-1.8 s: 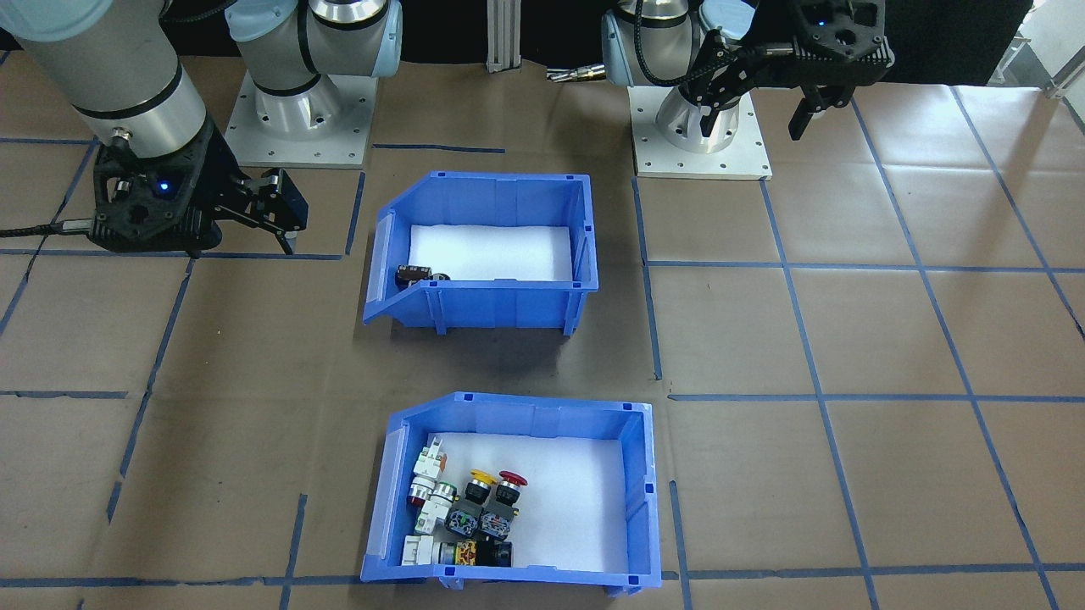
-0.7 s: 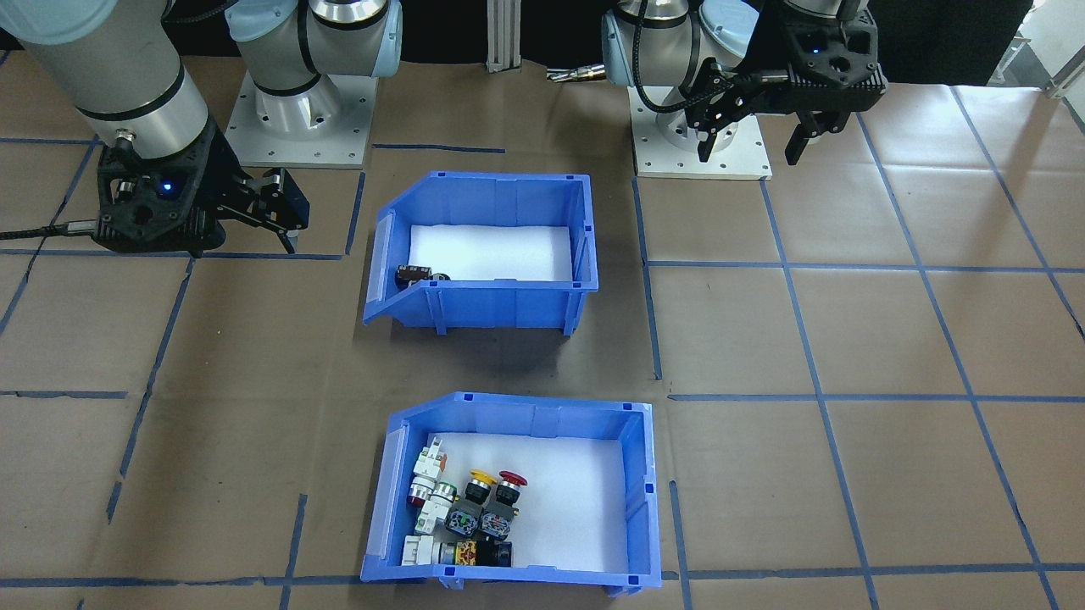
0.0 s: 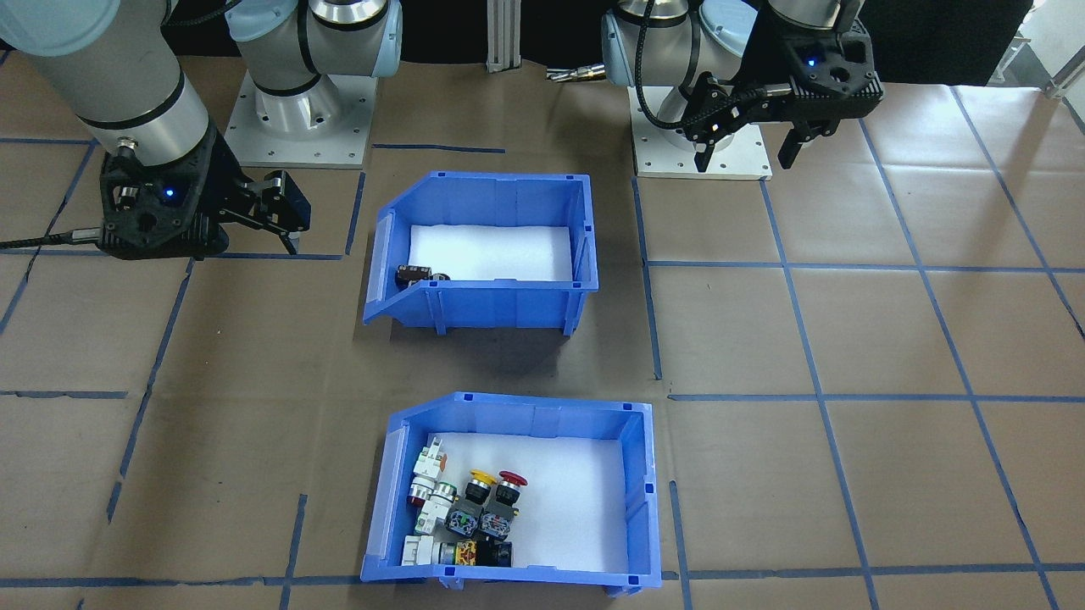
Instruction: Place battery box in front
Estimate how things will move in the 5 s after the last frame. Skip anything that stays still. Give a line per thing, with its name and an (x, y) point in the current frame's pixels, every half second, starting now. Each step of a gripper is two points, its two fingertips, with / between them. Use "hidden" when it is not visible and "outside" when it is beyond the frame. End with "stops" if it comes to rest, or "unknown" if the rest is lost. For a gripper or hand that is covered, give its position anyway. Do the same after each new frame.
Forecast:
blue bin with push buttons: (514, 490) (514, 490) (514, 490) (514, 490) (514, 490) (514, 490) (500, 492) (482, 495) (465, 498) (340, 475) (187, 445)
left gripper: (200, 258)/(295, 252) (224, 318)/(315, 286) (257, 376)/(342, 319) (386, 409)/(432, 348) (514, 442)/(523, 377) (543, 460)/(546, 393) (534, 454)/(537, 401) (518, 443)/(521, 407) (503, 433)/(505, 412) (359, 405)/(363, 389) (181, 372)/(189, 358)
right gripper: (700, 169)/(785, 168) (682, 157)/(750, 144) (665, 146)/(717, 122) (649, 150)/(690, 118) (634, 154)/(664, 114) (591, 178)/(607, 133) (568, 186)/(579, 143) (551, 190)/(559, 150) (534, 194)/(540, 158) (516, 200)/(520, 170) (497, 207)/(501, 184)

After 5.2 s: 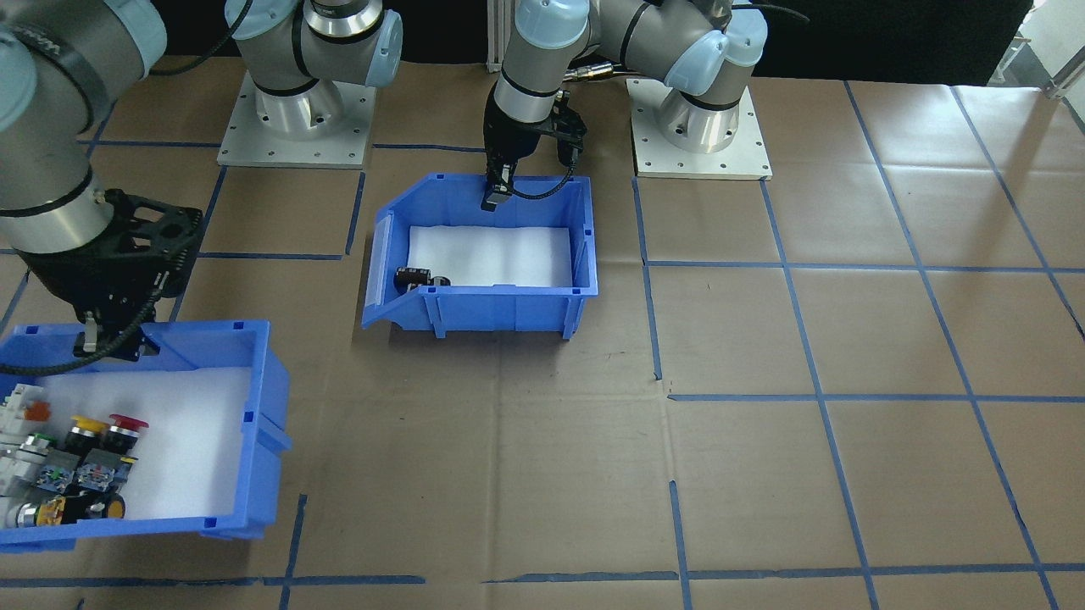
blue bin with black batteries: (485, 256) (529, 273) (582, 309) (617, 373) (566, 425) (514, 477) (490, 499) (491, 496) stops
blue bin with push buttons: (127, 434) (121, 389) (116, 360) (116, 359) (119, 358) (122, 358) (142, 347) (177, 327) (212, 308) (257, 295) (311, 289)
left gripper: (112, 359)/(120, 346) (107, 318)/(114, 305) (103, 291)/(110, 279) (104, 290)/(111, 278) (108, 290)/(115, 278) (112, 290)/(119, 278) (132, 281)/(139, 269) (167, 263)/(173, 252) (202, 246)/(207, 235) (251, 234)/(256, 224) (314, 229)/(318, 219)
right gripper: (490, 210)/(493, 190) (533, 219)/(537, 204) (587, 248)/(590, 236) (626, 307)/(629, 295) (574, 357)/(578, 345) (523, 408)/(527, 395) (532, 401)/(548, 382) (595, 342)/(633, 312) (658, 283)/(717, 242) (694, 237)/(769, 202) (706, 203)/(789, 191)

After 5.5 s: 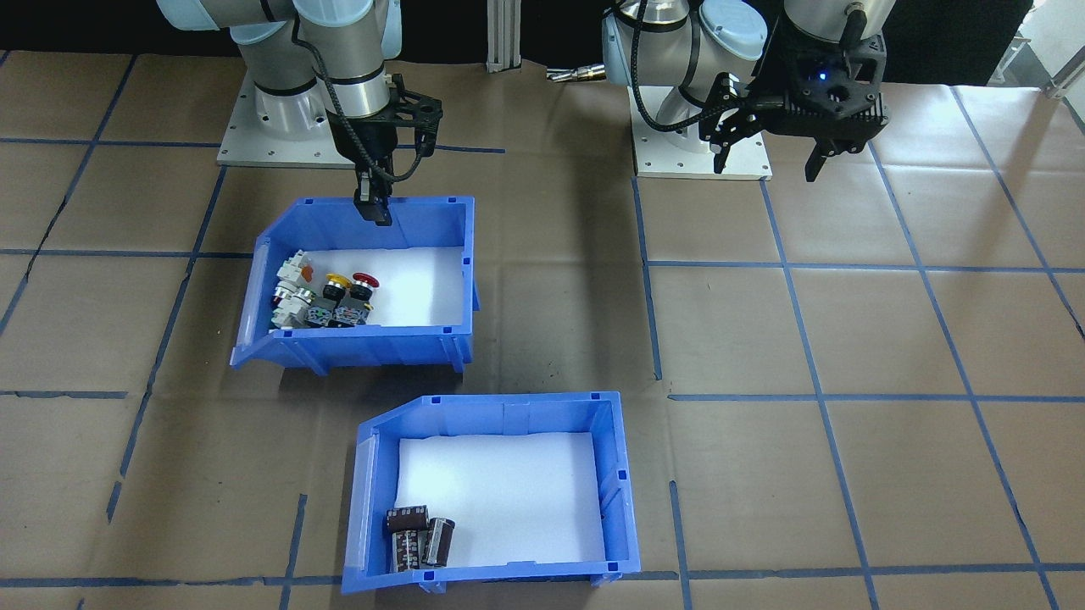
blue bin with push buttons: (361, 283) (399, 291) (425, 297) stops
left gripper: (373, 224)/(376, 213) (413, 232)/(416, 222) (437, 237)/(440, 223) (432, 236)/(437, 211) (427, 236)/(435, 199) (364, 231)/(398, 186) (276, 228)/(346, 186) (222, 240)/(312, 225) (200, 243)/(296, 242) stops

